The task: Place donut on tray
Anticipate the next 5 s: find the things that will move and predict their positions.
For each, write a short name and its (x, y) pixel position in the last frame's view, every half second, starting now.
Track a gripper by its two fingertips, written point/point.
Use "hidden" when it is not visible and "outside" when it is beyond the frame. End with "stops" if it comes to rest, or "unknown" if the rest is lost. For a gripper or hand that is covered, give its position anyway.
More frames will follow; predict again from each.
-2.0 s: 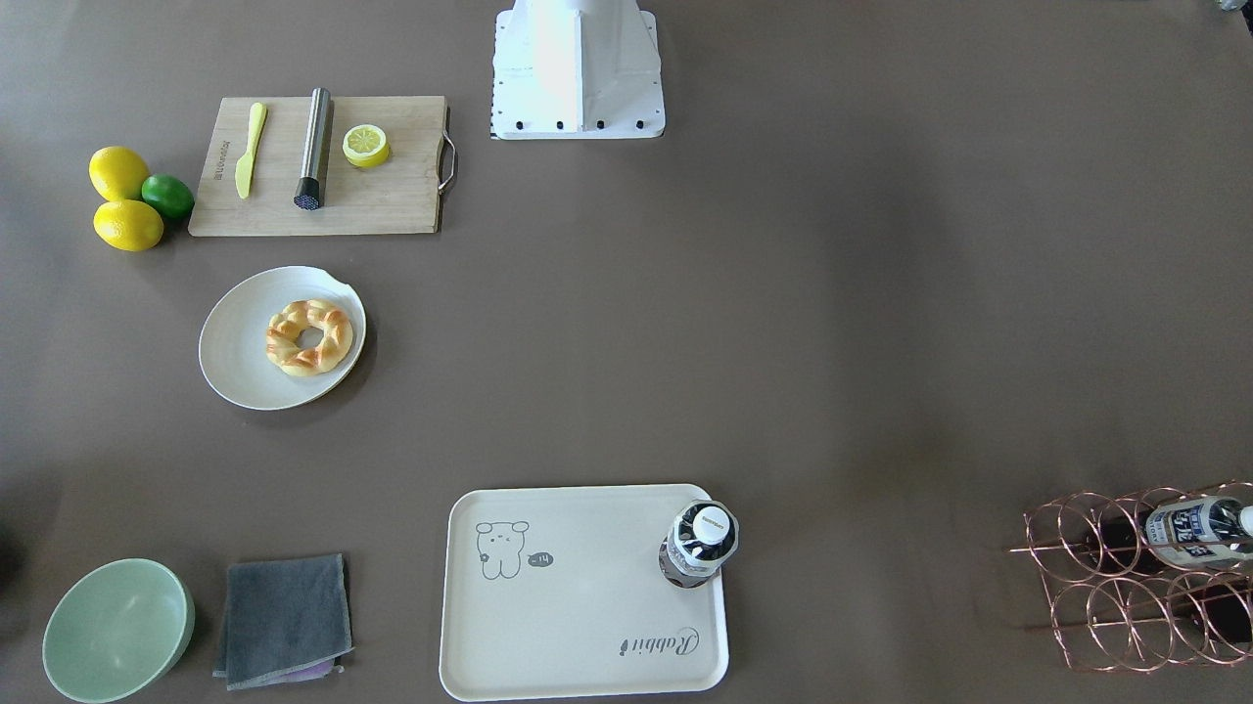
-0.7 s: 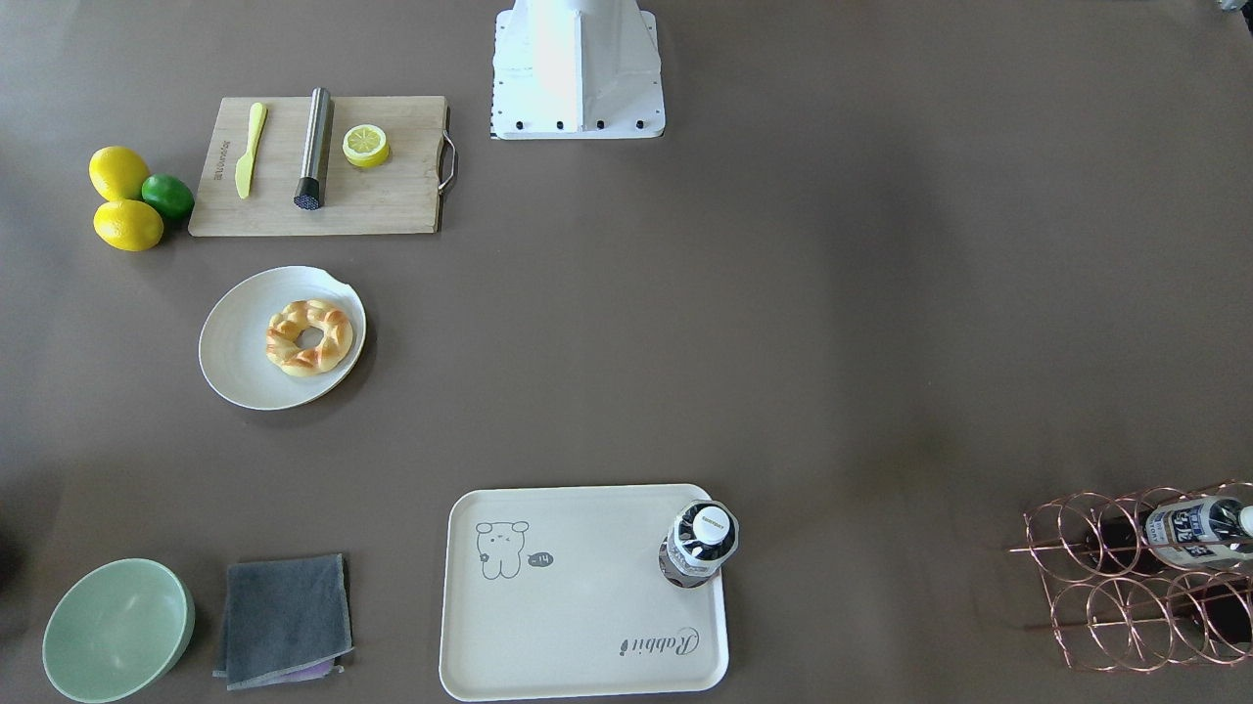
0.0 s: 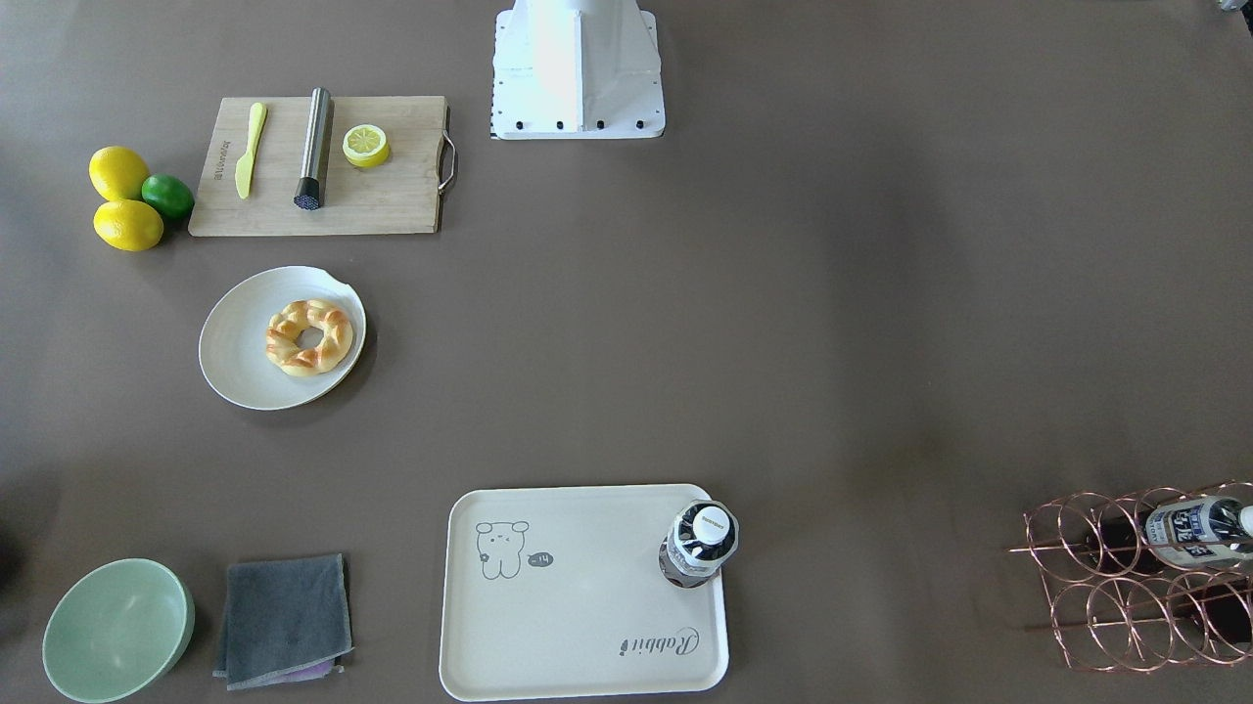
black gripper: outside outside outside outside outside outside outside outside (126, 319)/(122, 314) (197, 329)/(190, 323) (213, 335)/(206, 329)

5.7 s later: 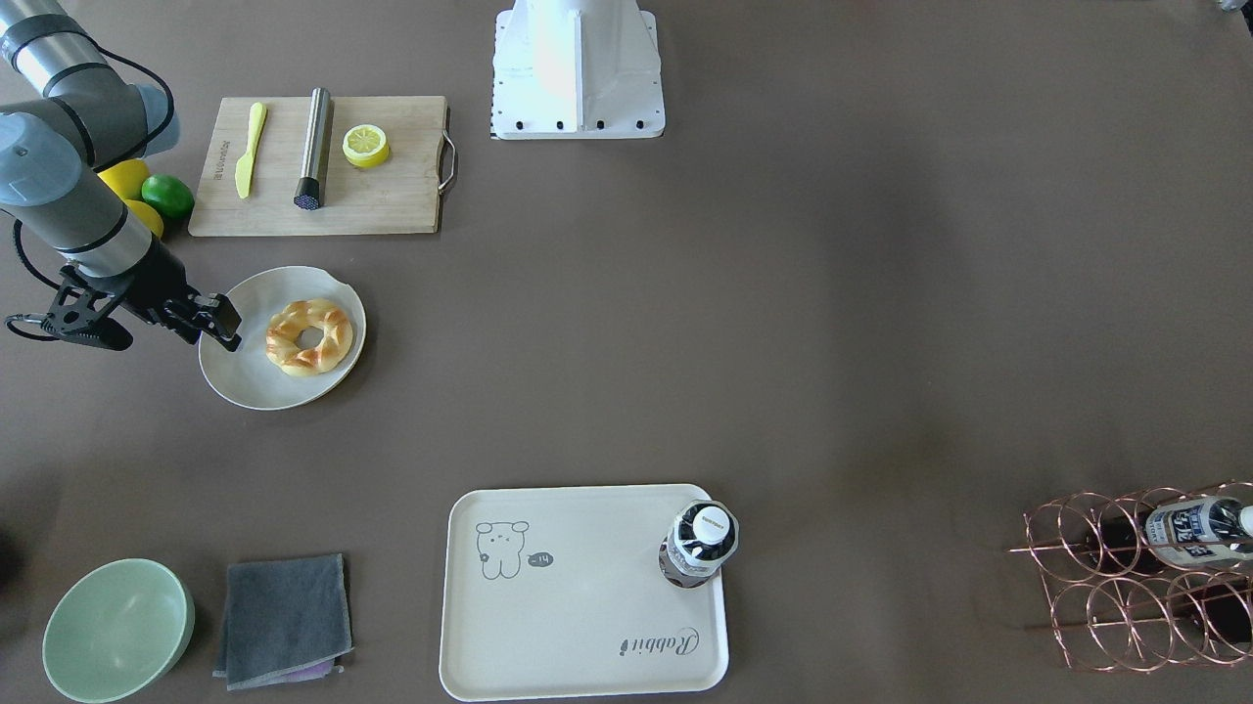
white plate: (282, 338) (286, 340) (277, 346) (268, 351) (324, 406) (428, 498) (533, 590) (543, 596) stops
golden twisted donut: (309, 336) (313, 338) (307, 346) (300, 354) (356, 412) (457, 507) (559, 602) (567, 608) stops
black gripper: (235, 344)/(227, 338) (226, 342)/(223, 340) (212, 338)/(210, 336) (198, 333)/(196, 331) (254, 375)/(252, 373) (363, 454)/(361, 451) (472, 532)/(470, 528) (483, 538)/(481, 533) (486, 538)/(484, 532) (493, 544)/(490, 534) (504, 554)/(499, 539)

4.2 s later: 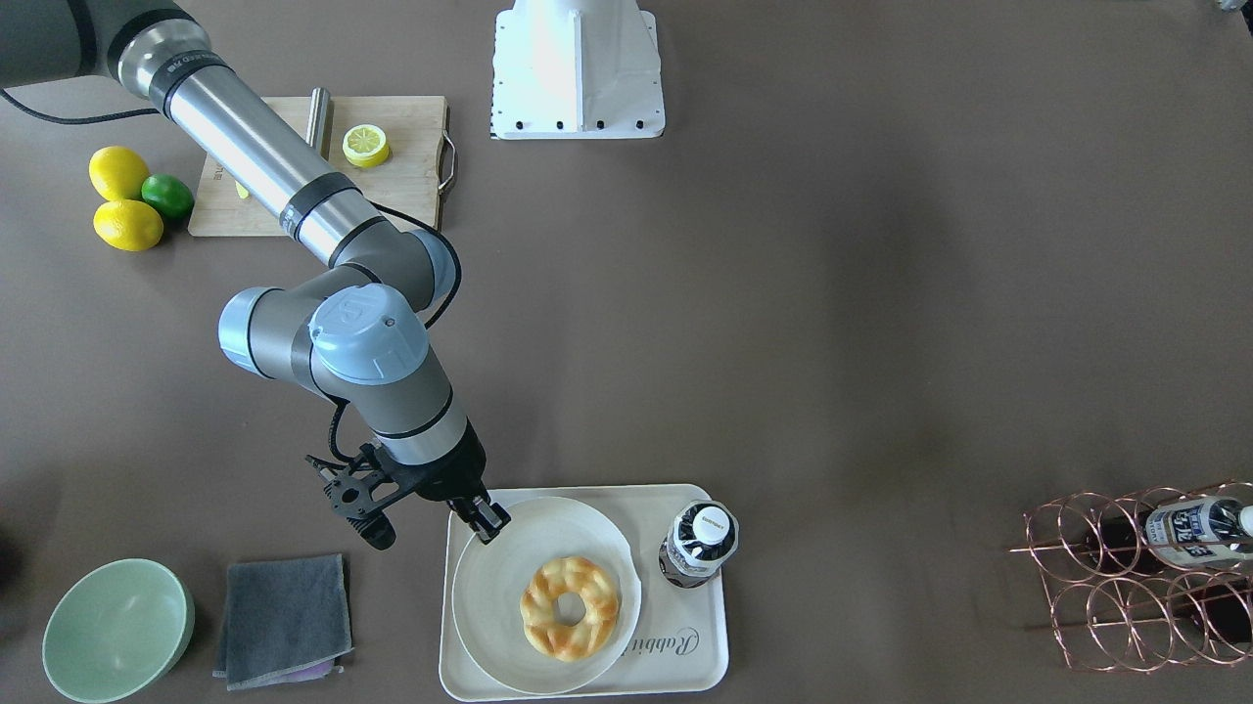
black gripper: (488, 538)/(486, 532) (498, 548)/(494, 536) (493, 549)/(487, 532) (397, 498)/(394, 479) (305, 448)/(305, 428) outside outside outside outside outside outside

